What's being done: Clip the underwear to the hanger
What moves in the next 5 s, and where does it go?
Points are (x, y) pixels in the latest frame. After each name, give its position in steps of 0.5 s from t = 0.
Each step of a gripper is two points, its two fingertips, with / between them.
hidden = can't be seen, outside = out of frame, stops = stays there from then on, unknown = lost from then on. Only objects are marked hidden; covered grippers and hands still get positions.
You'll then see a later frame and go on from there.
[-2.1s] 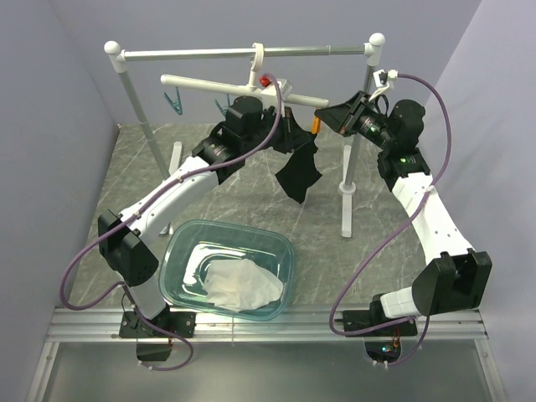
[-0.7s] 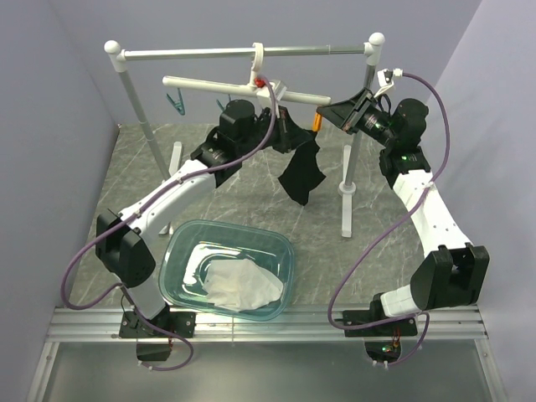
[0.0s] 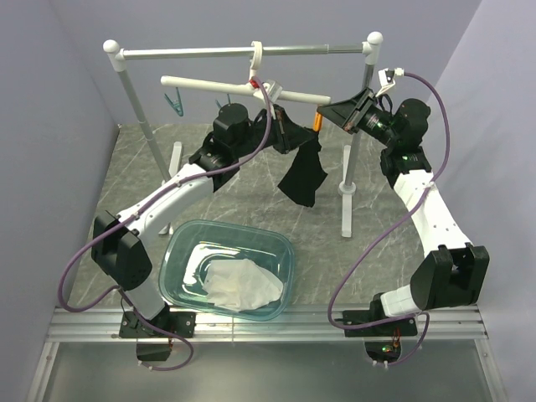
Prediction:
black underwear: (303, 172) (303, 170) (302, 168) (304, 168) (303, 166) (305, 166) (306, 160) (303, 156) (295, 147) (288, 136) (302, 150)
white clip hanger: (248, 86) (249, 85) (248, 85) (248, 85) (248, 85) (249, 84) (258, 79) (252, 78) (242, 78) stops
orange clip: (317, 121) (319, 119) (318, 119) (318, 119) (318, 118) (318, 117) (317, 110) (314, 108) (307, 104) (302, 100) (304, 105)
purple clip: hidden hidden hidden hidden hidden hidden (279, 95) (275, 98) (271, 99) stops
robot's left gripper: (313, 134)/(313, 134) (313, 136)/(313, 136) (313, 132)/(313, 132) (313, 131)/(313, 131) (314, 130)/(314, 130) (314, 129)/(314, 129) (315, 124)/(315, 124) (310, 121)/(316, 125) (292, 139)/(307, 151) (266, 159)/(283, 174) (248, 182)/(263, 197)
robot's right gripper: (319, 108)/(320, 109) (321, 106)/(321, 107) (320, 106)/(321, 107) (319, 106)/(320, 107) (319, 105)/(320, 107) (319, 105)/(320, 107) (319, 104)/(320, 107) (319, 104)/(321, 109) (320, 110)/(325, 116) (324, 122)/(330, 126) (323, 143)/(331, 142)

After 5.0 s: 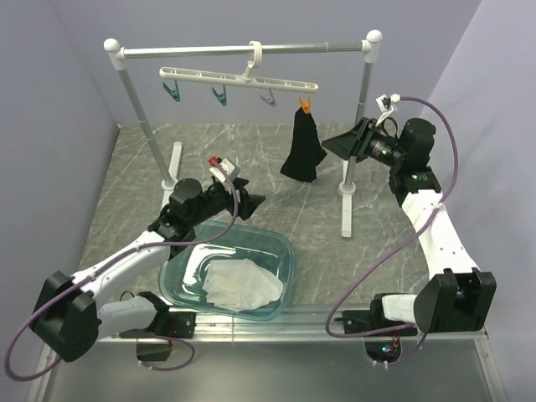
black underwear: (303, 150) (291, 147) (294, 145) (291, 148) (287, 147) (304, 151) (298, 146) (309, 151) (298, 149) (306, 149) (300, 150)
white clip hanger: (241, 78) (237, 77) (239, 78) (235, 77) (240, 79) (244, 82) (247, 83) (248, 84) (250, 85) stops
robot's left gripper: (248, 181)/(264, 196) (246, 162)/(262, 178) (252, 119)/(272, 132) (265, 98)/(284, 108) (274, 97)/(283, 103) (278, 100)/(281, 103) (279, 101)/(282, 103) (280, 101)/(284, 104) stops
robot's right gripper: (323, 142)/(331, 141) (324, 142)/(334, 138) (316, 133)/(327, 128) (316, 127)/(328, 121) (309, 120)/(320, 114) (290, 107)/(300, 101) (270, 110)/(282, 102) (264, 106)/(278, 97) (264, 108)/(278, 98) (267, 103)/(274, 98) (268, 106)/(280, 99)

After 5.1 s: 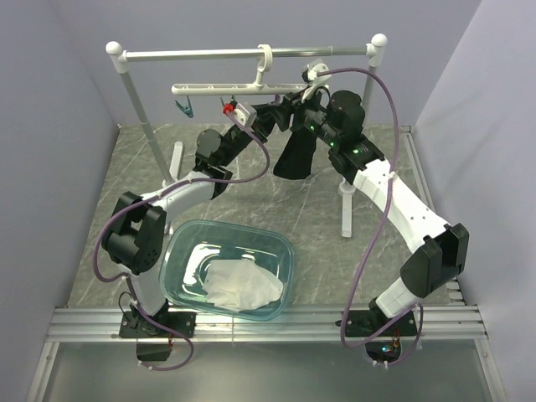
black underwear: (298, 150) (310, 146) (297, 143) (308, 144) (297, 141) (313, 147) (298, 137) (305, 141) (301, 136) (301, 143) (306, 135)
robot's left gripper: (281, 104)/(284, 107) (281, 104)/(284, 107) (281, 104)/(284, 107) (284, 108)/(295, 121) (282, 106)/(290, 114) (282, 106)/(284, 108) (280, 105)/(283, 107) (266, 104)/(282, 115) (270, 97)/(281, 104) (277, 96)/(280, 98) (272, 95)/(289, 107)
robot's right gripper: (269, 106)/(283, 98) (268, 104)/(285, 95) (267, 99)/(275, 95) (272, 93)/(278, 90) (269, 96)/(275, 94) (270, 94)/(277, 92) (272, 92)/(277, 91) (273, 87)/(277, 87) (272, 89)/(275, 89) (270, 90)/(279, 89) (277, 89)/(277, 89)

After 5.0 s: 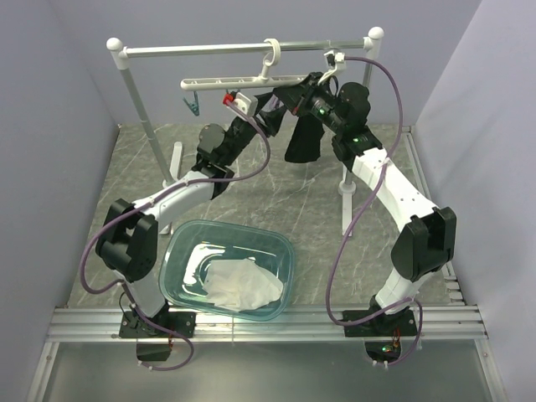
black underwear: (307, 135) (302, 143) (308, 140) (307, 144) (320, 146) (316, 142) (315, 142) (315, 144) (314, 142) (309, 140) (300, 135)
white and silver drying rack: (250, 114) (250, 114) (248, 113) (246, 111) (241, 104) stops
robot's left gripper: (273, 94)/(288, 104) (260, 131)/(278, 146) (264, 158)/(278, 172) (273, 158)/(286, 176) (279, 155)/(290, 173) (287, 162)/(293, 180) (288, 154)/(295, 171) (289, 156)/(294, 173) (293, 159)/(295, 166) (282, 166)/(282, 166) (275, 148)/(275, 148)

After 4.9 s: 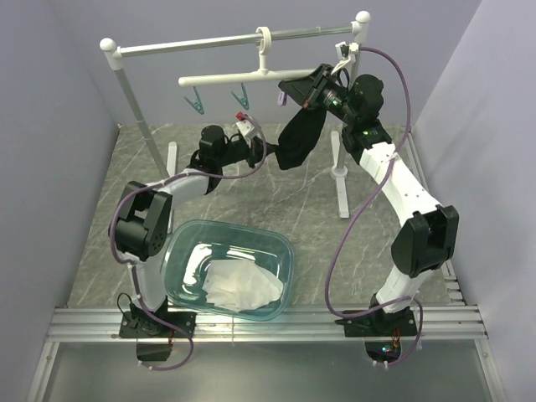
black underwear: (301, 136) (291, 131) (291, 127) (296, 128) (298, 129) (294, 134) (296, 134) (293, 130) stops
robot's left gripper: (276, 149)/(276, 149) (265, 136)/(265, 136) (267, 123)/(267, 123) (275, 117)/(275, 117) (275, 116)/(275, 116) (277, 130)/(277, 130) (278, 126)/(278, 126) (277, 109)/(277, 109) (268, 108)/(268, 108) (270, 106)/(270, 106) (273, 105)/(273, 105)

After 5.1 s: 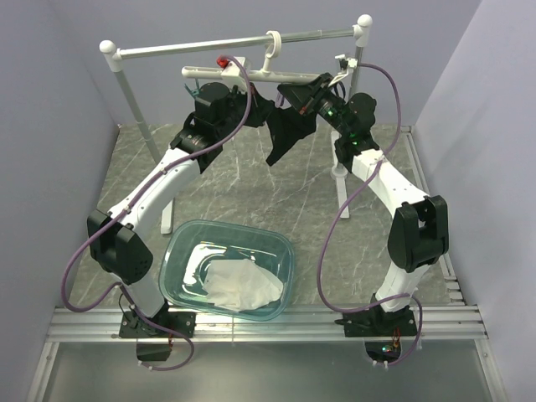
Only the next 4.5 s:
black underwear: (290, 128) (289, 127) (290, 127) (290, 127) (294, 123) (296, 121) (296, 123) (298, 121) (292, 124) (298, 122)
purple clip: (280, 99) (281, 100) (284, 100) (283, 96) (285, 91) stops
robot's left gripper: (273, 104)/(273, 104) (274, 100)/(274, 100) (278, 100)/(278, 100) (278, 99)/(278, 99) (277, 99)/(277, 99) (276, 98)/(276, 98) (271, 111)/(276, 112) (250, 137)/(266, 144) (222, 168)/(244, 186) (211, 185)/(236, 194)
robot's right gripper: (278, 87)/(280, 86) (278, 88)/(280, 87) (279, 88)/(281, 87) (278, 90)/(281, 87) (275, 93)/(282, 89) (272, 95)/(285, 88) (275, 93)/(290, 89) (285, 101)/(300, 98) (294, 116)/(309, 106) (308, 175)/(328, 162)

